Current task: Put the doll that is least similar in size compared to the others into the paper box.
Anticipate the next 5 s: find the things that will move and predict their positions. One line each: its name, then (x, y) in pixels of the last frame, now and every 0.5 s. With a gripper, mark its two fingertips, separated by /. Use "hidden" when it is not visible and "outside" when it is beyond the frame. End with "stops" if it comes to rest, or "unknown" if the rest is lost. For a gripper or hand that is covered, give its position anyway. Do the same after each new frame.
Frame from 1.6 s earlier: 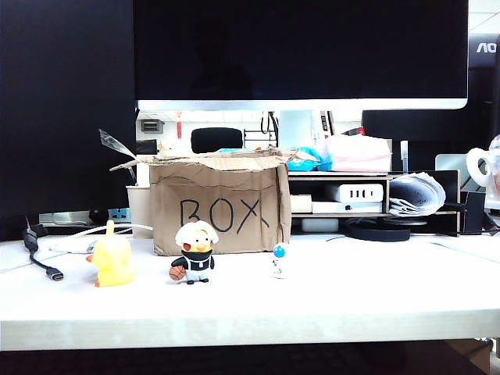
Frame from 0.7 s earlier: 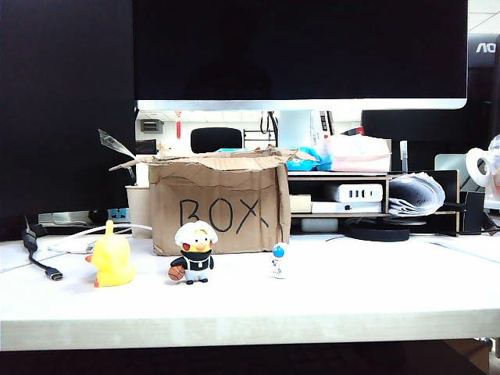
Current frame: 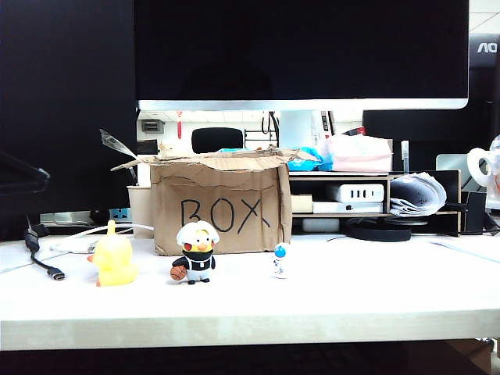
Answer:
robot's left gripper: (51, 184)/(51, 184) (28, 186)/(28, 186) stops
robot's right gripper: outside outside outside outside (317, 138)/(363, 155) (269, 216)/(317, 226) (258, 228)/(306, 232) (262, 240)/(311, 245) (249, 257)/(299, 259) (252, 259)/(287, 259) (256, 250)/(285, 249)

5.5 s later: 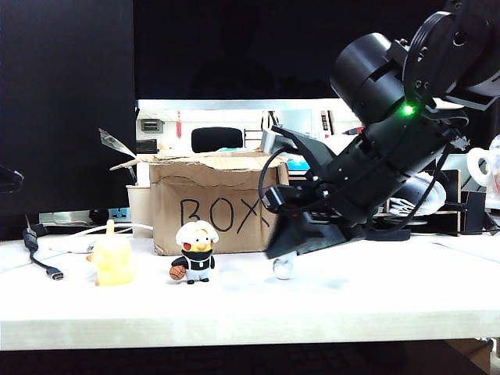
small white astronaut figurine: (284, 262) (282, 262) (253, 185) (214, 83) hidden hidden hidden hidden hidden hidden hidden
robot's left gripper: (25, 186)/(25, 186) (25, 186)/(25, 186) (25, 186)/(25, 186) (25, 186)/(25, 186) (25, 186)/(25, 186) (25, 186)/(25, 186) (25, 186)/(25, 186) (15, 182)/(15, 182) outside outside outside
robot's right gripper: (267, 256)/(286, 255) (271, 255)/(282, 255) (244, 208)/(253, 210) (206, 52)/(215, 58) (184, 105)/(192, 108) (171, 124)/(201, 132) (205, 83)/(205, 83) (276, 58)/(277, 58) (290, 52)/(290, 52) (300, 7)/(300, 7) (300, 6)/(300, 6)

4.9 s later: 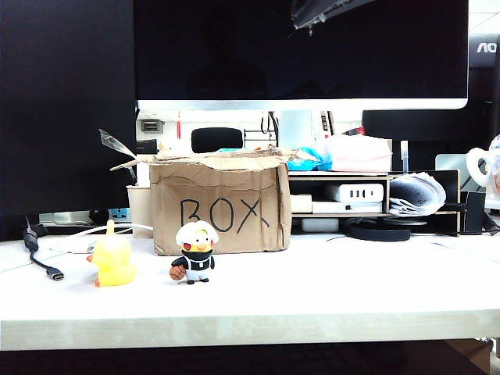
robot's right gripper: (300, 6)/(300, 6) (300, 6)/(300, 6) (348, 22)/(348, 22) (498, 20)/(498, 20) outside outside outside outside outside outside outside

